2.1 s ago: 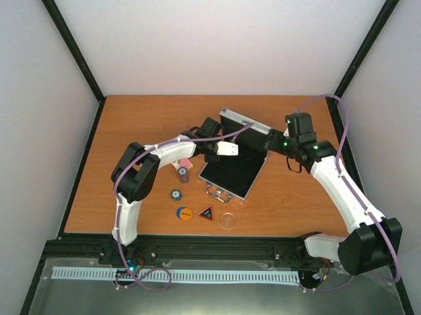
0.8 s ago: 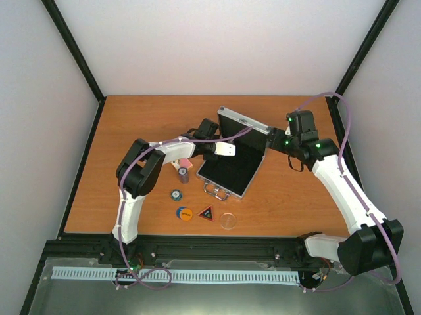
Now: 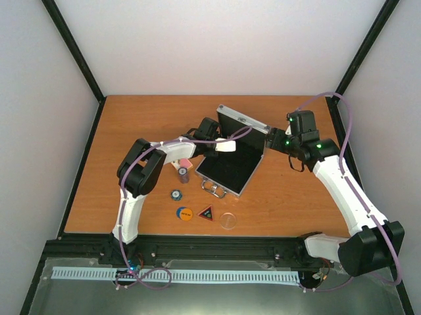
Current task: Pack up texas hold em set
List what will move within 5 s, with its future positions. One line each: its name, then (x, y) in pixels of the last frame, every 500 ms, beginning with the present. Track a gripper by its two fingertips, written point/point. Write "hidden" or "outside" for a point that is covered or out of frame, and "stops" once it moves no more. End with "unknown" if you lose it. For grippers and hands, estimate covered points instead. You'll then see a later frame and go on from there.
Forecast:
robot's left gripper: (220, 140)/(220, 147) (220, 136)/(220, 144) (219, 135)/(220, 143) (218, 132)/(219, 140) (217, 135)/(218, 143) (213, 136)/(215, 145) (208, 138)/(210, 146) (201, 136)/(204, 145) (198, 139)/(202, 148) (194, 139)/(199, 148) (185, 144)/(192, 154)
robot's right gripper: (267, 137)/(284, 143) (267, 137)/(284, 142) (267, 137)/(284, 143) (267, 138)/(284, 144) (266, 139)/(283, 145) (263, 137)/(279, 142) (262, 130)/(279, 135) (260, 129)/(276, 134) stops

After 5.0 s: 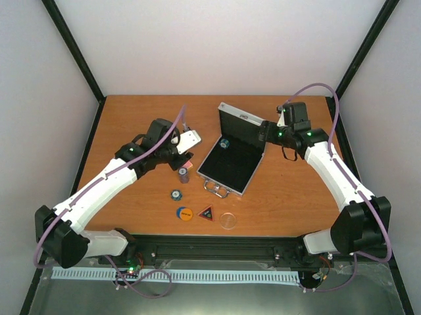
robot's left gripper: (185, 145)/(192, 155) (183, 146)/(192, 156) (183, 148)/(192, 159) (175, 123)/(196, 141) (169, 122)/(194, 130) (161, 140)/(183, 140) (160, 172)/(177, 170) (148, 178)/(168, 174) (114, 132)/(137, 123) (102, 112)/(125, 103) (84, 108)/(106, 99)
robot's right gripper: (258, 130)/(275, 135) (257, 131)/(276, 135) (260, 122)/(282, 125) (263, 112)/(287, 116) (264, 115)/(289, 118) (263, 124)/(288, 126) (248, 132)/(274, 130) (217, 148)/(243, 138) (195, 169)/(216, 157) (176, 192)/(193, 179) (170, 201)/(185, 189)

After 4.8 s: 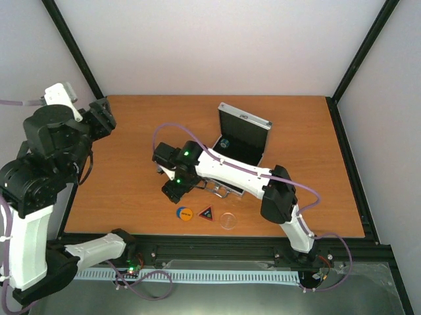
robot's left gripper: (86, 109)/(108, 100) (86, 111)/(107, 102) (89, 116)/(109, 108) (88, 121)/(108, 113) (86, 123)/(107, 115) (88, 126)/(110, 118) (88, 127)/(109, 119) stops
robot's right gripper: (172, 201)/(187, 188) (167, 205)/(183, 193) (166, 205)/(182, 192) (167, 205)/(183, 193) (170, 202)/(184, 192) (171, 203)/(184, 194) (173, 203)/(183, 195) (174, 202)/(182, 196) (172, 203)/(184, 194) stops

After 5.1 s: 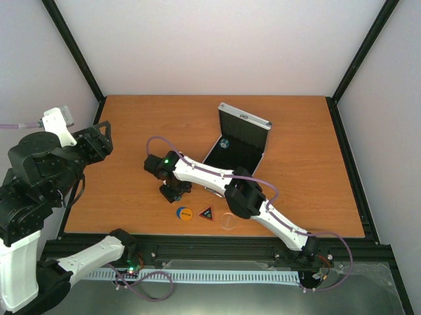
robot's left gripper: (88, 130)/(109, 122) (87, 131)/(109, 123) (87, 131)/(109, 123) (85, 131)/(107, 123) (88, 136)/(111, 129) (102, 156)/(122, 148) (124, 167)/(145, 158) (151, 169)/(173, 163) (172, 164)/(194, 162) (197, 161)/(211, 163) (210, 166)/(218, 166)
robot's right gripper: (172, 201)/(183, 193) (174, 200)/(181, 194) (174, 199)/(182, 194) (174, 192)/(181, 187) (176, 185)/(184, 179) (187, 168)/(196, 164) (194, 159)/(203, 155) (205, 164)/(214, 158) (215, 165)/(224, 159) (219, 170)/(227, 163) (222, 171)/(230, 165)

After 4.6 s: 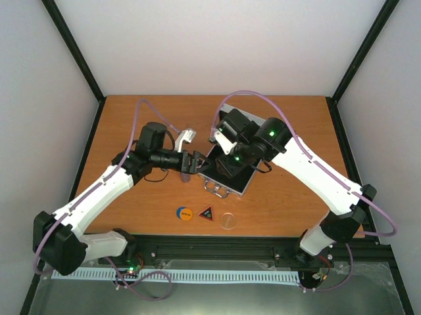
robot's left gripper: (202, 162)/(214, 164) (212, 162)/(220, 163) (216, 161)/(220, 162) (218, 164)/(221, 162) (220, 162)/(223, 158) (223, 166)/(226, 161) (226, 165)/(229, 161) (226, 166)/(228, 163) (226, 167)/(229, 164) (226, 168)/(228, 166) (227, 170)/(226, 169)

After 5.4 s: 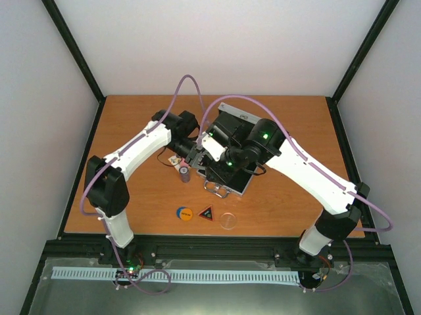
robot's left gripper: (225, 173)/(220, 172) (223, 172)/(219, 171) (221, 169)/(217, 167) (222, 168)/(219, 165) (222, 165)/(220, 163) (222, 162)/(220, 160) (222, 162)/(220, 159) (216, 164)/(219, 162) (213, 154)/(220, 153) (215, 156)/(221, 154) (217, 153)/(221, 151)
robot's right gripper: (210, 177)/(218, 169) (209, 176)/(216, 168) (212, 172)/(220, 165) (215, 170)/(224, 162) (216, 168)/(224, 160) (216, 165)/(225, 158) (216, 165)/(225, 157) (218, 167)/(226, 159) (218, 158)/(227, 151) stops

